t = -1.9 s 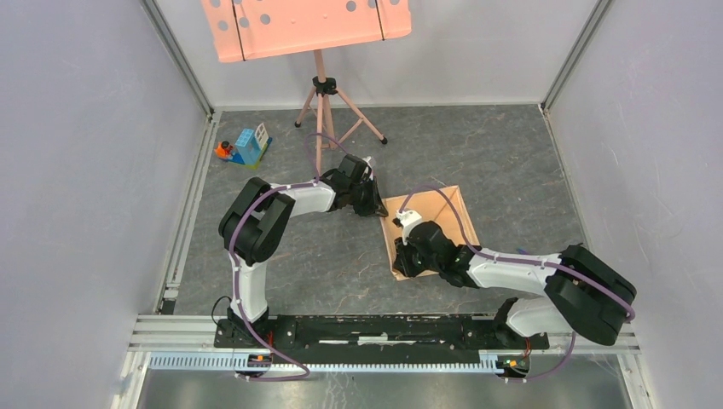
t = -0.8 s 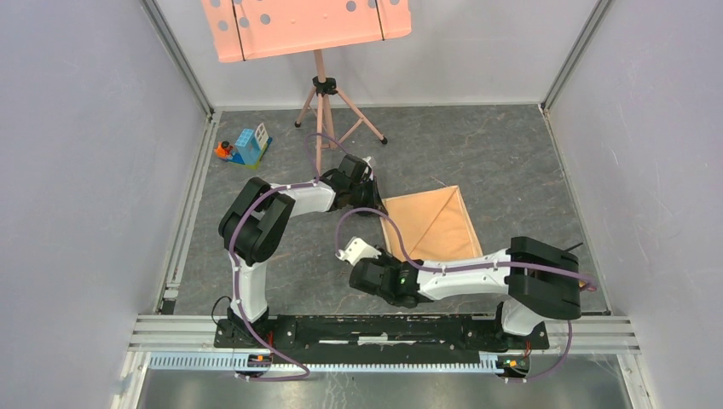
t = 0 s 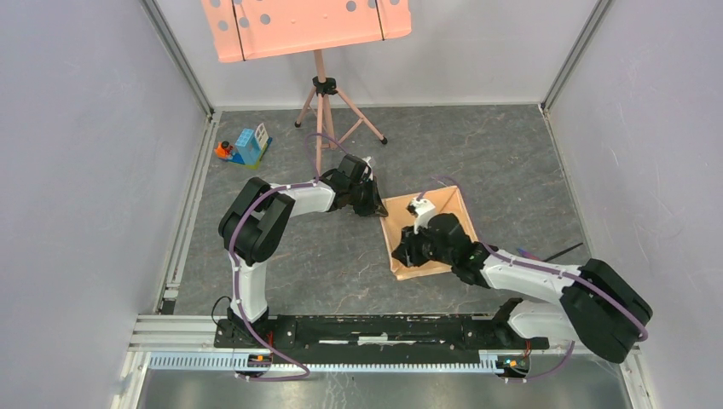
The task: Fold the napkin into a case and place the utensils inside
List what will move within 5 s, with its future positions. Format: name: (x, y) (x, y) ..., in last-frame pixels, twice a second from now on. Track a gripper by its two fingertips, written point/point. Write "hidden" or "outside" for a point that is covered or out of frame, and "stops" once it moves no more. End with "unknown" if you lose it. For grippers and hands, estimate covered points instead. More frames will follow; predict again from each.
robot's left gripper: (386, 214)/(386, 214) (387, 214)/(387, 214) (387, 214)/(387, 214) (387, 216)/(387, 216) (378, 199)/(387, 197) (346, 225)/(357, 222) (341, 235)/(352, 233) (340, 238)/(352, 236) (359, 245)/(371, 238) (380, 241)/(392, 225) (389, 228)/(395, 214)
robot's right gripper: (391, 254)/(398, 250) (386, 255)/(389, 254) (387, 266)/(390, 265) (390, 264)/(395, 261) (387, 253)/(401, 241) (389, 264)/(399, 255) (393, 267)/(401, 260) (391, 265)/(398, 259) (399, 258)/(399, 258) (403, 251)/(403, 251) (402, 251)/(402, 251)

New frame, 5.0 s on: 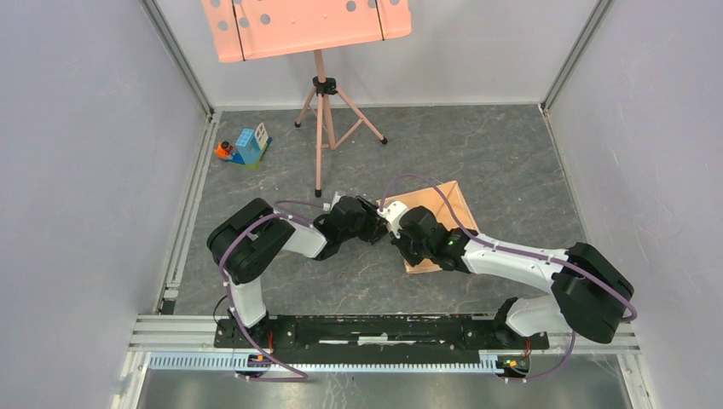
peach cloth napkin: (433, 227) (433, 228) (434, 229) (434, 229) (418, 232) (377, 238) (335, 244) (335, 258) (346, 259) (351, 263) (351, 263)
robot's left gripper: (388, 226)/(394, 214) (384, 217)/(386, 213) (385, 216)/(385, 216) (386, 217)/(386, 217) (385, 218)/(385, 218) (374, 219)/(374, 219) (305, 219)/(305, 219) (319, 215)/(319, 215) (382, 220)/(382, 220) (375, 210)/(394, 212) (383, 285)/(399, 291)
robot's right gripper: (402, 251)/(402, 251) (403, 254)/(403, 254) (402, 258)/(408, 252) (395, 263)/(406, 251) (402, 258)/(404, 256) (397, 257)/(397, 257) (331, 272)/(331, 272) (342, 268)/(342, 268) (385, 266)/(385, 266) (395, 279)/(402, 275) (401, 285)/(405, 282)

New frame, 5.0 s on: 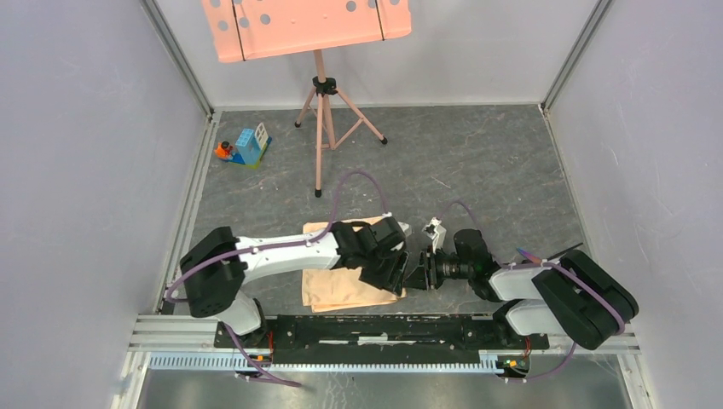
robot's left gripper: (384, 287)/(400, 293) (392, 292)/(398, 295) (394, 297)/(394, 297) (393, 296)/(393, 296) (394, 293)/(394, 293) (396, 287)/(396, 287) (393, 285)/(401, 288) (352, 257)/(366, 260) (332, 253)/(347, 254) (324, 249)/(340, 248) (320, 248)/(335, 246)

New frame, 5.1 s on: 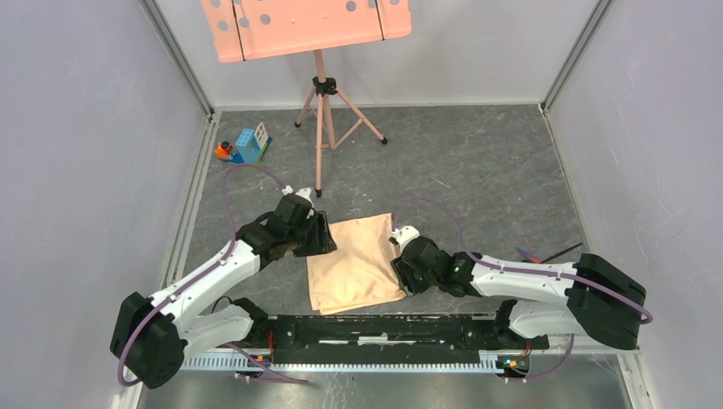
peach cloth napkin: (356, 263) (365, 259) (377, 253) (378, 253) (379, 251) (380, 250) (382, 249) (381, 248) (379, 245) (380, 240) (382, 235)
robot's left gripper: (319, 249)/(335, 246) (325, 242)/(339, 239) (330, 246)/(344, 243) (330, 250)/(343, 247) (327, 251)/(341, 248) (293, 220)/(314, 214) (275, 228)/(295, 220) (275, 228)/(295, 220) (276, 229)/(296, 221) (302, 250)/(322, 235) (329, 263)/(342, 240)
robot's right gripper: (401, 285)/(413, 277) (418, 266)/(432, 258) (427, 239)/(446, 227) (422, 246)/(438, 236) (433, 243)/(445, 235) (390, 255)/(409, 233) (376, 299)/(388, 276) (378, 302)/(388, 284) (376, 285)/(376, 285) (381, 277)/(381, 277) (387, 271)/(387, 271)

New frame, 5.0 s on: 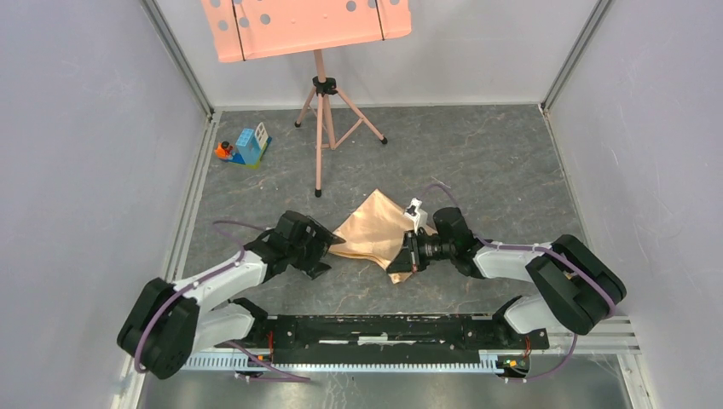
robot's left gripper: (330, 264)/(343, 241) (337, 250)/(341, 243) (339, 228)/(339, 228) (349, 218)/(349, 218) (324, 242)/(339, 221) (332, 242)/(343, 223) (332, 241)/(343, 224) (335, 238)/(339, 232) (335, 229)/(335, 229) (329, 231)/(329, 231) (342, 222)/(342, 222)

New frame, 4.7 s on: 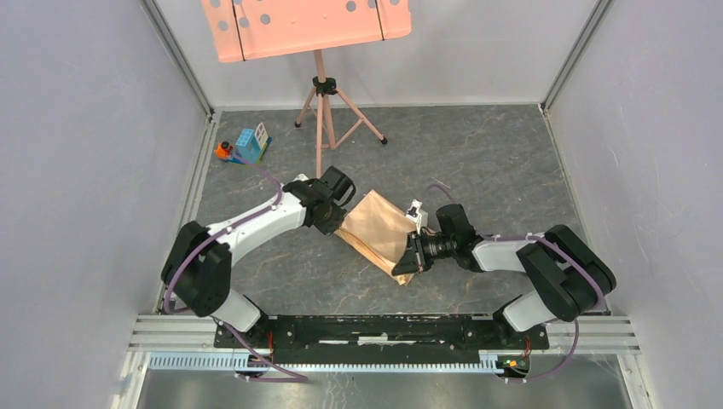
robot's left gripper: (337, 224)/(337, 224) (342, 221)/(342, 221) (344, 218)/(344, 218) (345, 218)/(345, 218) (345, 218)/(345, 218) (344, 221)/(344, 221) (344, 221)/(344, 221) (346, 217)/(346, 217) (352, 211)/(352, 211) (354, 208)/(354, 208) (352, 210)/(359, 203)
robot's right gripper: (392, 273)/(392, 273) (395, 268)/(396, 267) (387, 259)/(401, 243) (377, 271)/(395, 248) (381, 284)/(398, 257) (389, 274)/(407, 252) (392, 263)/(404, 251) (404, 257)/(404, 257) (412, 249)/(412, 249) stops

